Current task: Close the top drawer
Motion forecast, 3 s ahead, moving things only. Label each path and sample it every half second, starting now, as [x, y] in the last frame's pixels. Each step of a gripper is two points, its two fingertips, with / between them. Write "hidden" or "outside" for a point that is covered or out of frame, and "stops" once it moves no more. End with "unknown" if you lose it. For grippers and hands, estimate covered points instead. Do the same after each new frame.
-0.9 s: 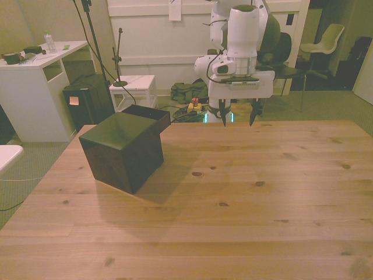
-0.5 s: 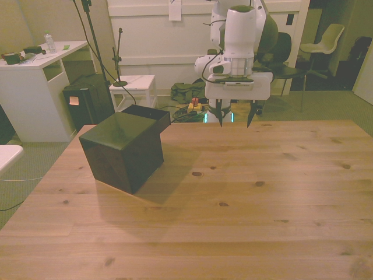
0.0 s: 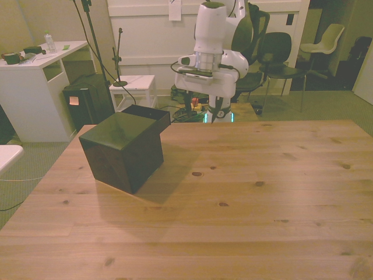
black top drawer: [146, 118] [146, 118] [146, 118] [143, 119] [139, 122] hidden hidden
gripper: [189, 115]/[210, 120] [173, 113]/[192, 120] [169, 116]/[187, 123] [169, 119]/[178, 123] [163, 123]/[166, 124] [160, 128]/[160, 128] [175, 128]/[175, 128]

